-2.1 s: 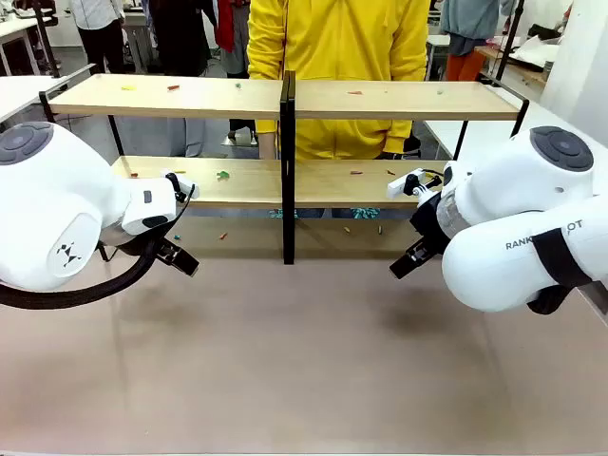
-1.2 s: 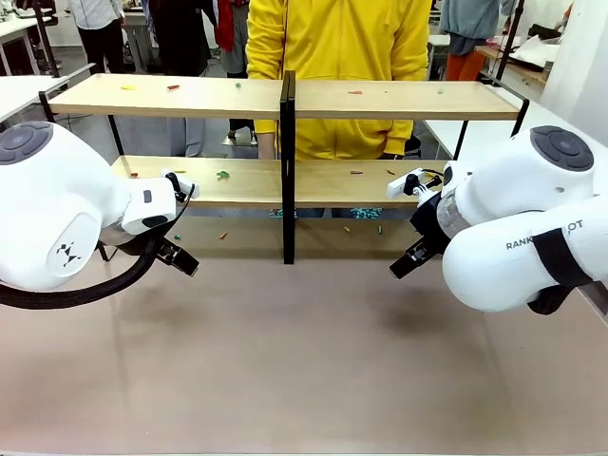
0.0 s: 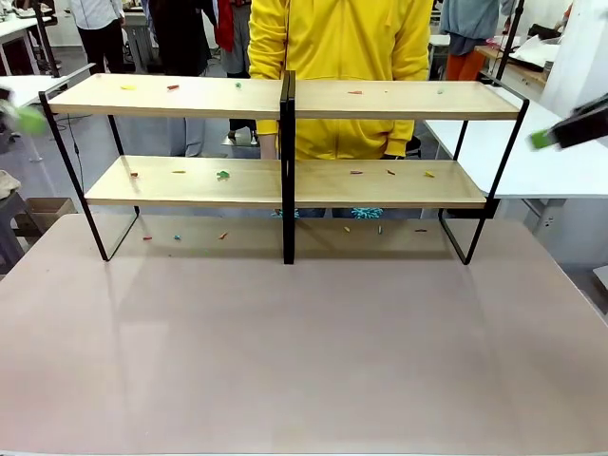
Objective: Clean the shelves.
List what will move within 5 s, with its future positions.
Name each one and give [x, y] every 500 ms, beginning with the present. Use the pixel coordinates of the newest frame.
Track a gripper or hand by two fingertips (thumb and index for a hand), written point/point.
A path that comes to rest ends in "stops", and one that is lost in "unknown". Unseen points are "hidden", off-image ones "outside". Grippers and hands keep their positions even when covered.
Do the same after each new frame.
turquoise microfiber duster: [295, 203] [295, 203] [302, 189] [319, 95] hidden hidden hidden [283, 1] [269, 3] [253, 8] [250, 13]
hand on the left: [280, 194]/[274, 205] [281, 194]/[275, 205] [286, 171]/[277, 184] [308, 83]/[297, 96] outside outside [269, 0]/[255, 0] [280, 2]/[265, 0] [290, 11]/[275, 6] [292, 20]/[278, 13] [292, 22]/[278, 15]
robot's left gripper: [44, 128]/[17, 98] [14, 50]/outside [60, 81]/[25, 53] [62, 93]/[28, 65] [63, 93]/[29, 65] [63, 93]/[29, 65] [63, 93]/[29, 65] [63, 93]/[29, 65] [63, 93]/[29, 65] [79, 95]/[57, 79] [164, 22]/[153, 69]
robot's right gripper: [571, 121]/[529, 143] outside/[559, 95] [588, 75]/[540, 101] [585, 82]/[537, 107] [582, 83]/[535, 108] [579, 89]/[528, 102] [561, 102]/[510, 106] stops

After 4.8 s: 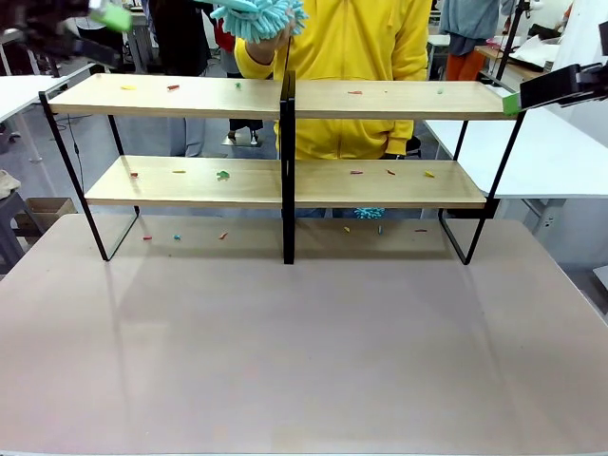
turquoise microfiber duster: [251, 11] [250, 16] [249, 19] [248, 22] [245, 24] [237, 18] [229, 13] [222, 9] hidden hidden hidden
turquoise microfiber duster: [369, 203] [369, 203] [369, 203] [369, 203] [367, 203] [361, 204] [355, 204] [350, 204] hidden hidden hidden
hand on the left: [293, 21]/[278, 14] [292, 23]/[278, 16] [291, 24]/[278, 19] [290, 25]/[277, 21] [292, 35]/[280, 34] [309, 84]/[299, 87] [326, 132]/[318, 141] [329, 176]/[322, 189] [275, 199]/[270, 211] [269, 207]/[262, 217] [270, 204]/[265, 216]
hand on the right: [381, 190]/[385, 203] [380, 190]/[384, 203] [380, 190]/[384, 203] [380, 190]/[384, 203] [380, 190]/[384, 203] [381, 189]/[384, 203] [381, 189]/[384, 202] [381, 191]/[384, 204] [377, 204]/[382, 215] stops
robot's left gripper: [127, 32]/[113, 59] [168, 27]/[157, 76] outside/[192, 64] outside/[217, 60] [242, 19]/[237, 40] [240, 26]/[239, 28] [247, 30]/[245, 38] outside/[165, 7] outside outside outside

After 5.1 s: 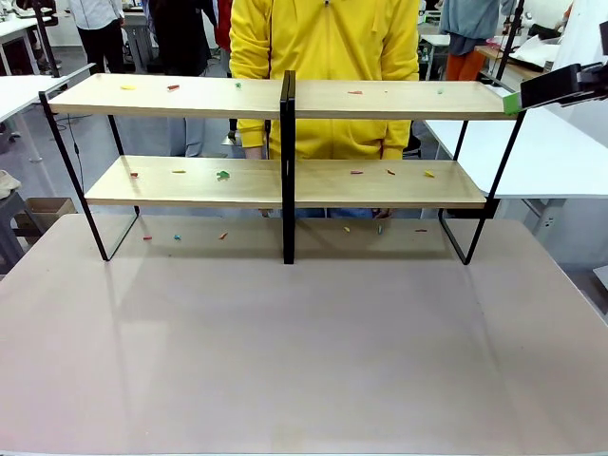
turquoise microfiber duster: hidden hidden [84, 282] [106, 314] [145, 276] [186, 278] [216, 267] [217, 260] [219, 255] [209, 256] [184, 253]
turquoise microfiber duster: hidden hidden [345, 92] [313, 43] [323, 53] [372, 58] [421, 61] [447, 66] [464, 69] [465, 69] [465, 63]
orange-red scrap: [355, 92] [355, 92] [355, 92] [355, 92] [355, 92] [373, 94] hidden hidden hidden hidden [496, 257]
light green scrap: [440, 91] [440, 91] [440, 91] [440, 91] [440, 91] [440, 91] hidden hidden hidden hidden [467, 240]
hand on the left: [270, 203]/[265, 216] [294, 149]/[288, 160] [315, 84]/[307, 93] [311, 30]/[302, 38] [332, 22]/[324, 32] [365, 26]/[358, 39] [402, 33]/[398, 45] [425, 37]/[422, 48] [434, 43]/[432, 54] [437, 42]/[434, 53] [432, 36]/[430, 47]
hand on the right: [374, 206]/[378, 217] [389, 195]/[393, 207] [400, 187]/[404, 200] stops
robot's left gripper: outside outside outside [4, 348]/[2, 349] [95, 294]/[91, 296] [168, 303]/[163, 304] [205, 288]/[199, 290] [206, 284]/[200, 286] [213, 277]/[207, 279] [205, 283]/[199, 285] [185, 282]/[179, 284]

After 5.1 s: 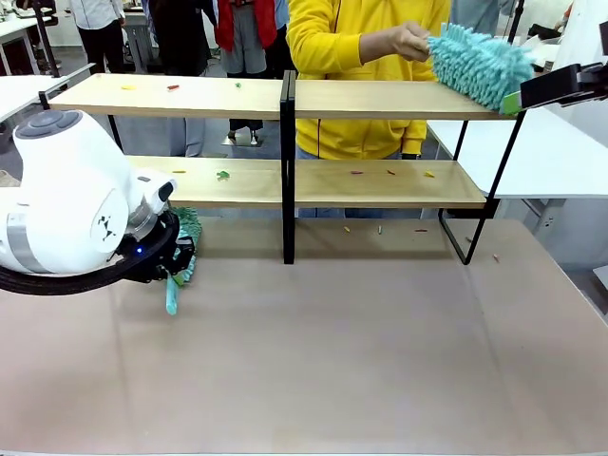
turquoise microfiber duster: [179, 252] [157, 250] [143, 254] [134, 262] [108, 275] [103, 280] [106, 288] [103, 279] [17, 102] [11, 86] [37, 139]
turquoise microfiber duster: [465, 62] [395, 124] hidden hidden hidden hidden [284, 185] [300, 131] [311, 131] [352, 135] [397, 140]
brown scrap: [390, 172] [390, 172] [390, 172] [390, 172] [390, 172] [390, 172] [390, 172] [390, 172] [390, 172] [403, 173] [435, 176]
hand on the left: [431, 34]/[428, 46] [376, 108]/[368, 117] [321, 163]/[313, 172] [266, 204]/[261, 216] [265, 204]/[260, 216] [272, 200]/[268, 214] [280, 161]/[273, 172] [276, 84]/[268, 94] [313, 77]/[304, 88] [351, 87]/[342, 97] [387, 102]/[379, 111]
hand on the right: [396, 187]/[400, 199] [393, 189]/[397, 201] [385, 195]/[389, 207] [375, 205]/[379, 216] [376, 206]/[381, 217] [376, 201]/[380, 212] [383, 192]/[387, 204] [389, 190]/[393, 202] stops
robot's left gripper: [179, 281]/[173, 283] [158, 278]/[152, 280] [148, 284]/[142, 286] [130, 292]/[123, 294] [94, 301]/[87, 302] [52, 310]/[48, 310] [27, 328]/[27, 326] [10, 311]/[15, 308] outside outside outside

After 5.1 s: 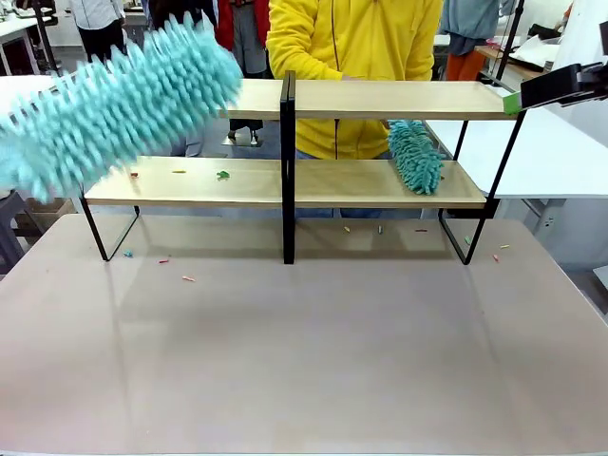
turquoise microfiber duster: [43, 149] [124, 241] [175, 298] [177, 273] [179, 275] [162, 279] [137, 281] [101, 281] [99, 282] [89, 283] [62, 285]
turquoise microfiber duster: [407, 141] [421, 148] [430, 152] [441, 151] [391, 142] hidden hidden hidden hidden [261, 126] [246, 60]
brown scrap: [441, 177] hidden hidden [503, 245] stops
orange scrap: [189, 278] hidden hidden hidden hidden hidden hidden [149, 285] [149, 285] [149, 285] [155, 288]
hand on the left: [394, 105]/[387, 114] [407, 114]/[401, 126] [415, 120]/[410, 134] [417, 120]/[413, 132] [362, 131]/[351, 139] [308, 167]/[300, 177] [268, 202]/[264, 213] [265, 204]/[260, 216] [252, 139]/[246, 150] [239, 73]/[232, 86] [230, 25]/[225, 41]
hand on the right: [390, 188]/[394, 200] [392, 188]/[395, 200] [392, 187]/[396, 199] [392, 187]/[396, 199] [389, 189]/[393, 201] [380, 197]/[383, 208] [372, 205]/[375, 215] [374, 206]/[379, 217] [372, 204]/[374, 214] stops
robot's left gripper: outside [50, 314]/[52, 310] [122, 326]/[120, 324] [138, 304]/[134, 303] [159, 299]/[153, 299] [152, 306]/[145, 306] [115, 312]/[108, 312] [91, 305]/[83, 306] [92, 305]/[84, 307] [81, 303]/[73, 304] [17, 317]/[9, 316]

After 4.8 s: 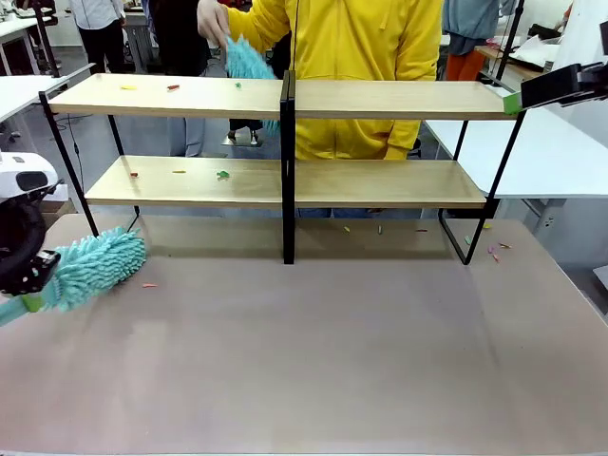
turquoise microfiber duster: [62, 284] [62, 286] [81, 274] [87, 243] [42, 203] [22, 201] [0, 212] [0, 223] hidden hidden hidden
turquoise microfiber duster: [247, 71] [245, 42] [216, 40] [173, 39] [125, 40] [86, 46] [119, 40] [228, 59] [272, 198] hidden hidden
flat yellow scrap: [127, 87] [127, 87] [127, 87] [127, 87] [100, 89] [72, 95] hidden [123, 255] stops
red scrap: [173, 87] [173, 87] [173, 87] [156, 89] [108, 92] [89, 166] [110, 266] stops
green scrap: [238, 85] [238, 85] hidden hidden hidden hidden [75, 255] [82, 290] stops
orange scrap: [149, 285] [165, 293] stops
hand on the left: [229, 34]/[226, 49] [232, 10]/[224, 29] [218, 6]/[205, 14] [181, 4]/[166, 7] [131, 1]/[116, 3] [95, 7]/[81, 8] [119, 19]/[107, 22] [200, 56]/[192, 68] [261, 175]/[253, 186] [264, 202]/[260, 215] [270, 200]/[266, 214]
robot's left gripper: [35, 307]/[27, 307] [13, 316]/[6, 315] [28, 303]/[22, 303] [25, 284]/[23, 283] outside outside outside outside outside outside outside

